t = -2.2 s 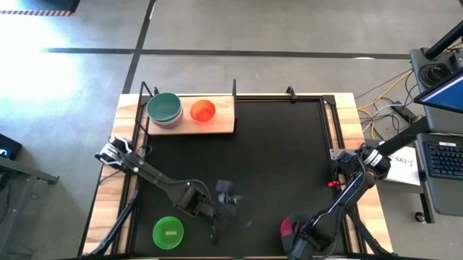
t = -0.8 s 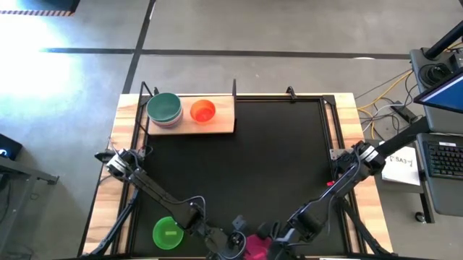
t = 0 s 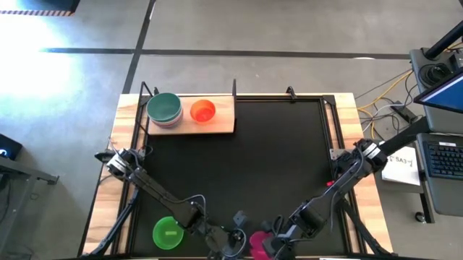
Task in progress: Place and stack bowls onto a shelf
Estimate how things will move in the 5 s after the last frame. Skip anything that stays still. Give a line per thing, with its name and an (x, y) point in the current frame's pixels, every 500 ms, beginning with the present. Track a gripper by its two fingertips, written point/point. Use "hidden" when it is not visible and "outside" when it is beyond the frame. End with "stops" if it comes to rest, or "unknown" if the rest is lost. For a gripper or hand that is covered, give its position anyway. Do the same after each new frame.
pink translucent bowl: (263, 246) (260, 245) (257, 244) (257, 239) (257, 232) (253, 207) (241, 163) (218, 130) (205, 111) stops
left gripper: (249, 240)/(242, 256) (249, 241)/(244, 252) (250, 242)/(246, 249) (250, 237)/(247, 243) (250, 231)/(247, 235) (247, 208)/(245, 212) (236, 166)/(235, 171) (215, 134)/(215, 139) (201, 115)/(203, 120) (199, 112)/(202, 117) (201, 126)/(202, 135)
right gripper: (268, 247)/(271, 251) (265, 243)/(269, 247) (262, 239)/(266, 243) (262, 229)/(269, 236) (263, 216)/(273, 228) (272, 190)/(281, 205) (280, 162)/(286, 178) (282, 156)/(288, 173) stops

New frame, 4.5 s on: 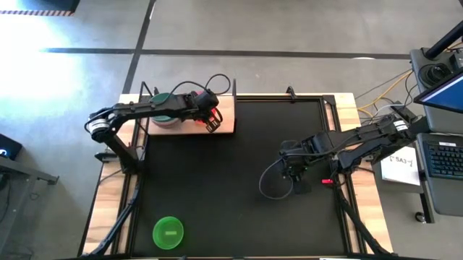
green translucent bowl: (168, 233) (168, 233) (168, 233) (168, 233) (168, 233) (168, 231) (170, 226) (174, 218) (189, 194) (202, 146) (203, 107)
left gripper: (199, 112)/(202, 117) (201, 126)/(202, 135) (202, 141)/(201, 152) (201, 160)/(198, 174) (187, 200)/(179, 212) (176, 232)/(165, 241) (174, 230)/(168, 236) (177, 225)/(173, 229) (191, 201)/(187, 204) (202, 154)/(199, 157) (202, 115)/(202, 119)

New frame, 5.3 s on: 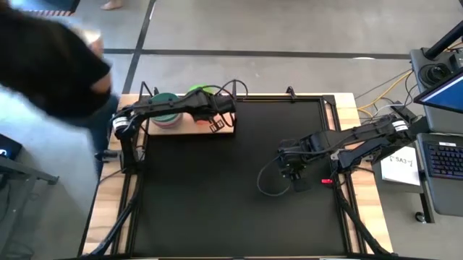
green translucent bowl: (201, 97) hidden hidden hidden hidden hidden hidden (208, 115) stops
left gripper: (200, 105)/(201, 109) (203, 110)/(204, 114) (205, 112)/(207, 116) (207, 113)/(208, 117) (205, 114)/(207, 119) (203, 115)/(206, 121) (201, 113)/(205, 124) (198, 115)/(200, 129) (179, 143)/(174, 160) (181, 150)/(176, 167) (184, 157)/(178, 174)
right gripper: (281, 155)/(287, 172) (283, 156)/(289, 173) (285, 155)/(291, 172) (285, 155)/(291, 172) (285, 155)/(291, 172) (285, 155)/(291, 172) (285, 155)/(291, 172) (287, 157)/(291, 173) (280, 160)/(283, 172) (279, 155)/(281, 166) (278, 150)/(279, 161)

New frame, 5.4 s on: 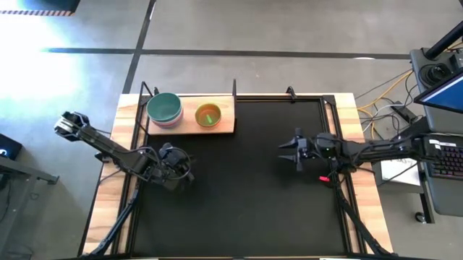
left gripper: (186, 163)/(179, 180) (189, 164)/(182, 180) (192, 164)/(185, 180) (189, 156)/(185, 168) (185, 146)/(185, 152) (181, 144)/(183, 149) (178, 144)/(179, 148) stops

